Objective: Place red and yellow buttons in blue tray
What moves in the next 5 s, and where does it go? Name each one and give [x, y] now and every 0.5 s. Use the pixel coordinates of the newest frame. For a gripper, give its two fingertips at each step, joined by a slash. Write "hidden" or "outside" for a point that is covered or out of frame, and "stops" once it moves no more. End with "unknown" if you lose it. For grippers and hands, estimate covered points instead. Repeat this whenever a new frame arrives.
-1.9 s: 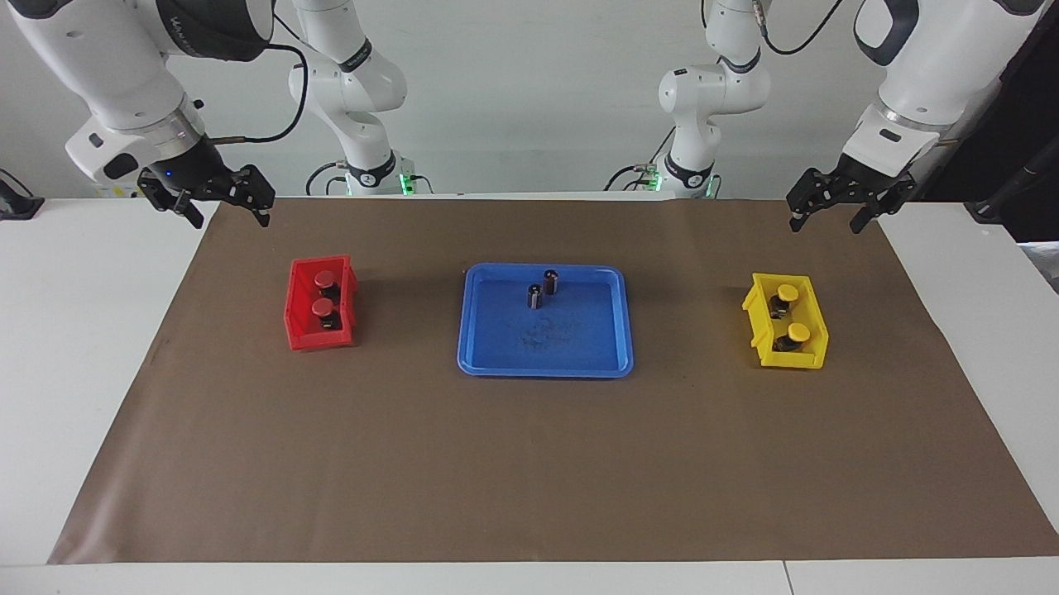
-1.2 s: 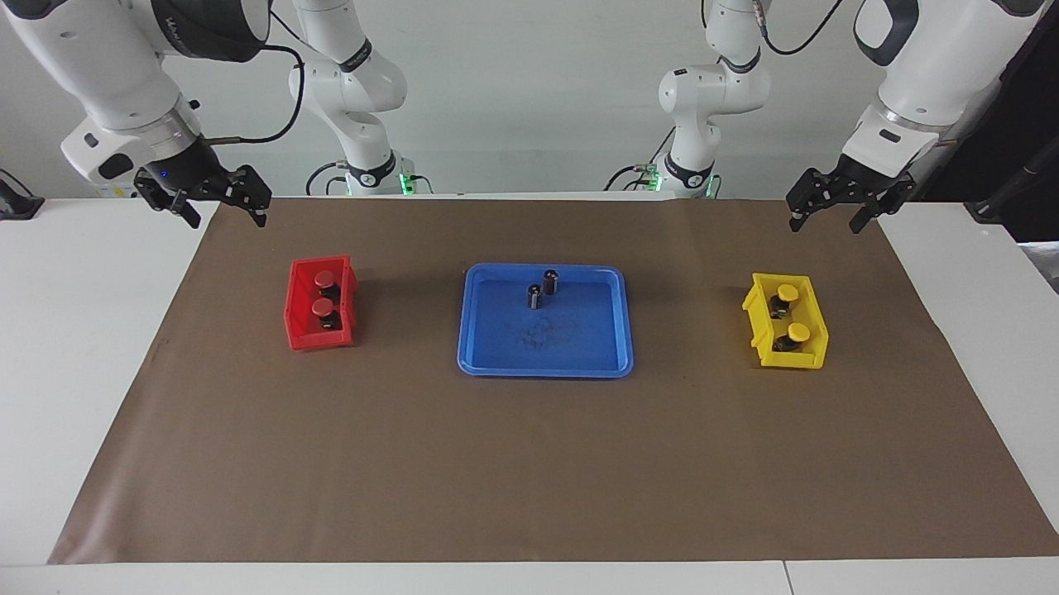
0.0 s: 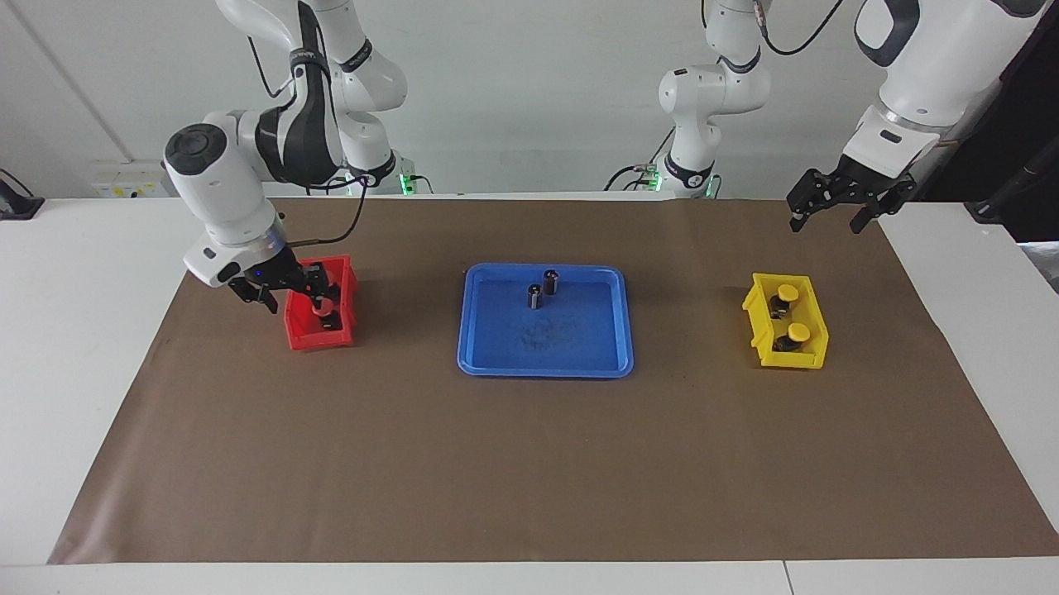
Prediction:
red push button: [326, 314] [326, 314] [326, 314] [326, 314] [329, 313] [319, 298] [401, 307] [506, 319] [528, 329] stops
robot's left gripper: [798, 227]/[854, 228] [794, 239]/[848, 239] [782, 268]/[831, 266] [783, 286]/[821, 283] [779, 295]/[813, 292] [777, 299]/[809, 295] [775, 299]/[804, 296] [777, 300]/[802, 297] [779, 300]/[801, 297] [786, 301]/[803, 299] [801, 282]/[819, 278]
robot's right gripper: [275, 309]/[316, 306] [296, 318]/[329, 315] [303, 317]/[333, 313] [305, 315]/[334, 311] [318, 315]/[338, 312] [301, 299]/[323, 295] [380, 303]/[404, 301] [501, 316]/[522, 316] [518, 330]/[538, 331] [513, 332]/[535, 332] [466, 329]/[509, 330]

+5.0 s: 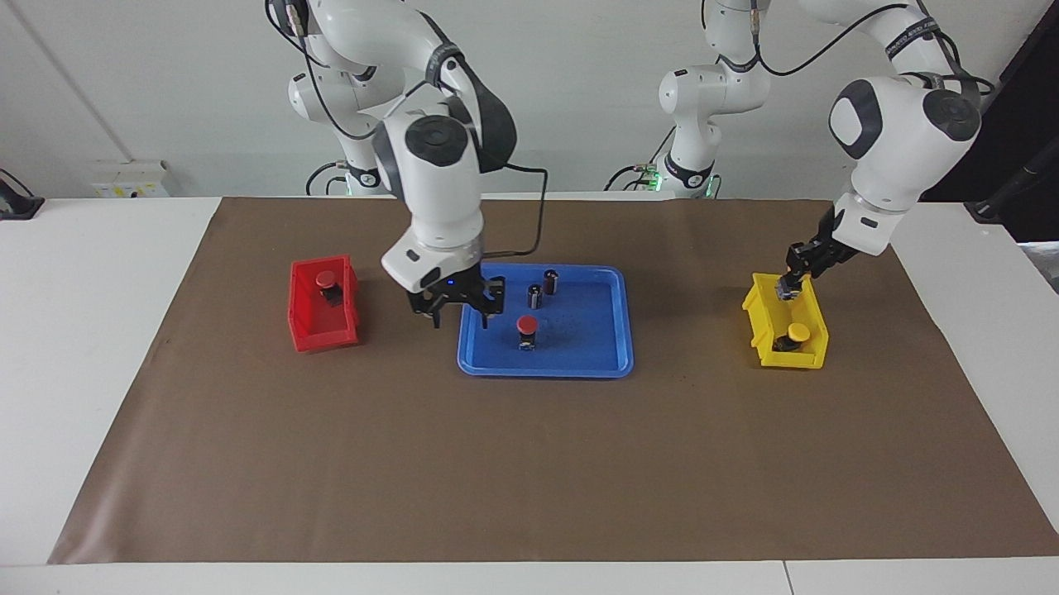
red push button: [328, 286] [328, 286] [328, 286] [328, 286] [328, 286] [328, 286] [328, 286] [326, 285] [357, 287] [439, 309] [490, 332]
yellow push button: [793, 283] [672, 295] [606, 311] [588, 323] [572, 331] stops
robot's left gripper: [798, 280]/[816, 276] [675, 291]/[692, 285] [603, 309]/[620, 303] [579, 326]/[596, 320] [563, 332]/[580, 325] [560, 331]/[579, 324] [559, 333]/[593, 320] [616, 338]/[659, 324] [738, 340]/[786, 330] [789, 340]/[835, 334] [791, 338]/[823, 333]
robot's right gripper: [451, 327]/[495, 327] [326, 296]/[368, 295] [289, 294]/[325, 290] [301, 292]/[332, 288] [307, 290]/[337, 286] [310, 287]/[339, 283] [313, 286]/[338, 282] [316, 288]/[336, 285] [316, 281]/[339, 277] [448, 308]/[470, 306] [482, 332]/[503, 331]

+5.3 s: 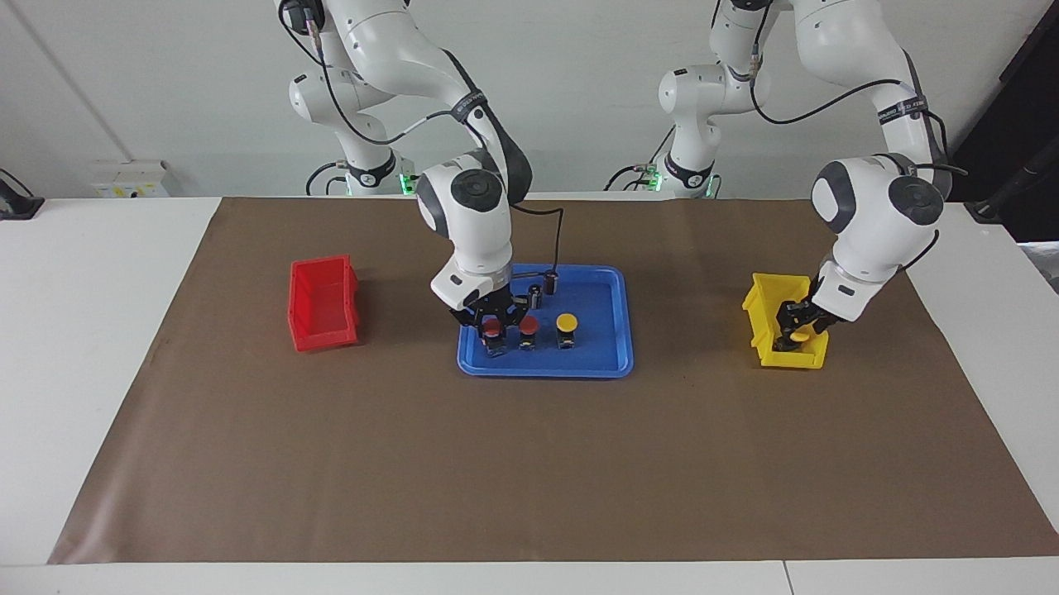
yellow push button: [793, 337] [793, 337] [793, 337] [789, 335] [719, 318] [650, 304] [611, 314] [604, 320] stops
robot's left gripper: [787, 335]/[817, 331] [789, 337]/[817, 332] [790, 338]/[811, 334] [793, 329]/[812, 326] [752, 295]/[772, 289] [646, 299]/[665, 293] [598, 315]/[615, 309] [599, 319]/[616, 313] stops
robot's right gripper: [481, 335]/[502, 335] [461, 332]/[508, 332] [369, 291]/[424, 297] [221, 225]/[282, 231] [196, 213]/[256, 217] [186, 215]/[247, 218] [186, 216]/[247, 217] [185, 215]/[246, 216] [199, 217]/[261, 217] stops

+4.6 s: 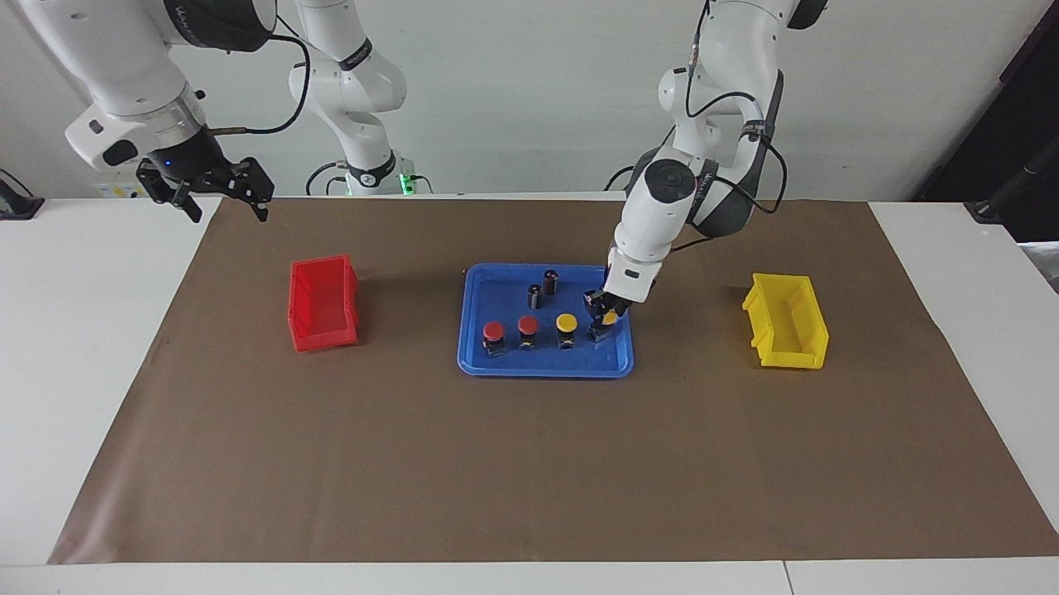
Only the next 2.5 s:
robot's left gripper: [598, 323]/[617, 315] [594, 323]/[628, 311] [626, 310]/[670, 297] [740, 277]/[790, 267] [790, 236]/[845, 232] [791, 232]/[845, 230]

